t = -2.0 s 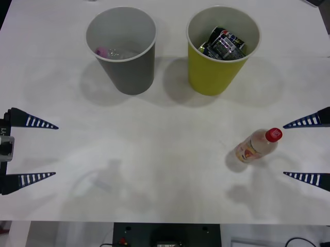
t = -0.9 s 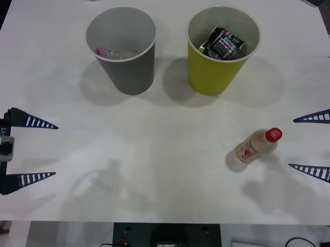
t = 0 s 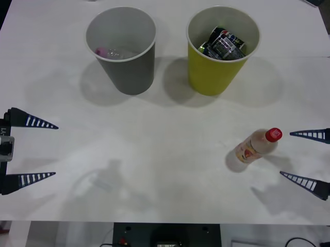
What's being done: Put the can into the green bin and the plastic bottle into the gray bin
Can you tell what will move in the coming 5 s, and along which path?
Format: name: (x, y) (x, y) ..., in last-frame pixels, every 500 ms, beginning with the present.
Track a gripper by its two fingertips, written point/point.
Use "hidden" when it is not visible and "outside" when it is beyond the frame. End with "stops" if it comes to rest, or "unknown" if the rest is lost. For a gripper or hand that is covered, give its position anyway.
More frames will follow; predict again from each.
plastic bottle with red cap: (257, 146) (257, 146) (257, 146) (257, 146) (257, 147) (257, 148) (258, 148) (262, 145) (264, 140) (259, 129) (249, 111)
robot's right gripper: (283, 171)/(292, 136) (275, 169)/(285, 137) (261, 165)/(274, 135) (247, 161)/(262, 133) (239, 158)/(254, 132) (244, 149)/(247, 143) (246, 149)/(248, 143) (252, 150)/(254, 144) (253, 144)/(255, 138) (248, 137)/(250, 131) (236, 119)/(240, 114)

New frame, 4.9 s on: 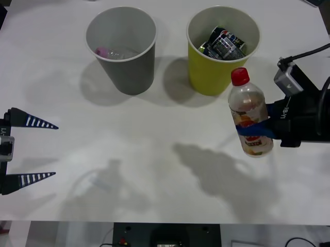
plastic bottle with red cap: (250, 114) (245, 90) (234, 60) (207, 28) (172, 14) (142, 6) (128, 6) (121, 29) (127, 33) stops
robot's right gripper: (238, 122)/(241, 116) (232, 99)/(235, 93) (224, 71)/(227, 65) (196, 36)/(199, 30) (164, 18)/(168, 12) (129, 2)/outside (113, 1)/outside (107, 14)/outside (119, 15)/outside (148, 21)/outside (180, 42)/(196, 13)

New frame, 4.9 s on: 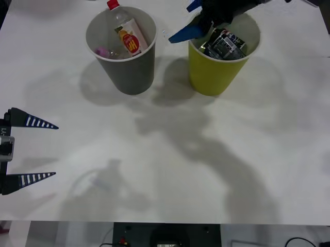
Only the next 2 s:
robot's right gripper: (172, 36)/(188, 8) (207, 66)/(219, 32) (242, 104)/(248, 64) (276, 137)/(276, 93) (290, 162)/(289, 118)

